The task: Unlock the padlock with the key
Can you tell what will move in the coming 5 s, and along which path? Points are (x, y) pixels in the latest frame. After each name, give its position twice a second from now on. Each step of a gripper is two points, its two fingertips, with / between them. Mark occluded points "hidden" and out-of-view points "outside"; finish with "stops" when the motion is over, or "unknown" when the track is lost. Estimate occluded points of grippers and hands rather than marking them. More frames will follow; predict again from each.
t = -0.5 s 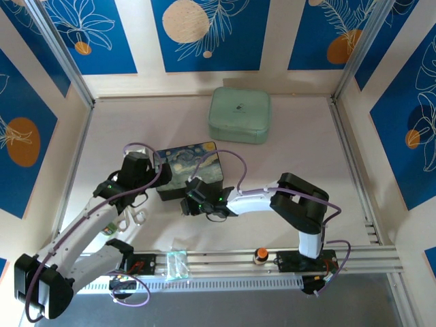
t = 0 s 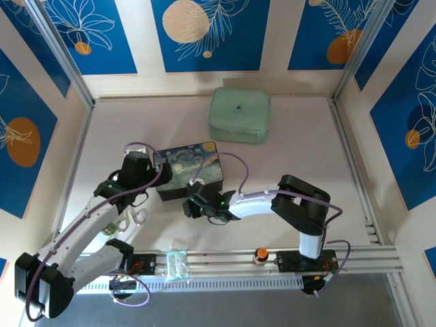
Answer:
brass padlock: hidden hidden hidden (187, 201) (187, 199) (187, 198) (189, 196) (191, 193) (194, 188) (199, 186) (199, 185)
small metal key: hidden hidden hidden (183, 213) (182, 210) (181, 209) (183, 205) (184, 201) (186, 196) (191, 193) (191, 192)
robot's left gripper: (141, 174)/(165, 169) (143, 175)/(167, 170) (143, 174)/(167, 169) (145, 179)/(168, 174) (147, 179)/(168, 175) (149, 178)/(168, 175) (150, 177)/(169, 174) (154, 176)/(170, 173) stops
robot's right gripper: (188, 207)/(195, 204) (188, 209)/(196, 207) (186, 205)/(192, 204) (188, 207)/(190, 207) (190, 204)/(191, 205) (188, 202)/(189, 202) (190, 199)/(191, 199) (190, 195)/(190, 195) (194, 190)/(194, 190) (199, 188)/(199, 188) (199, 187)/(200, 188)

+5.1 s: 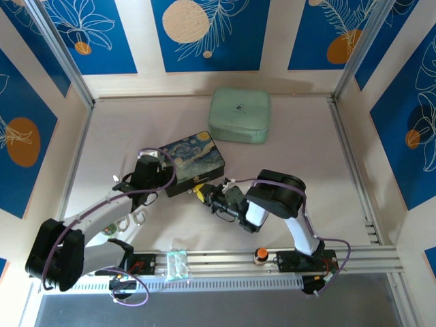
Starry Night tin box: (189, 163) (190, 163) (190, 163) (191, 160) (191, 156) (192, 152) stops
brass padlock: (199, 185) (203, 186) (207, 186) (221, 190) (238, 195) (254, 200) (262, 198) stops
small metal key: (191, 191) (195, 191) (200, 190) (215, 195) (232, 201) (249, 208) (261, 207) (262, 210) stops
robot's left gripper: (156, 174)/(169, 172) (156, 173)/(169, 171) (156, 173)/(169, 171) (151, 171)/(171, 168) (152, 162)/(173, 158) (143, 154)/(166, 150) (140, 155)/(164, 150) (136, 158)/(159, 153) (118, 168)/(143, 163) (119, 162)/(144, 160) (124, 158)/(148, 157)
robot's right gripper: (199, 187)/(199, 188) (200, 187)/(200, 187) (209, 185)/(210, 186) (215, 192)/(215, 192) (235, 202)/(236, 203) (253, 203)/(254, 203) (262, 201)/(266, 202) (261, 195)/(275, 199) (271, 161)/(293, 165) (289, 164)/(310, 169) (280, 151)/(302, 153)

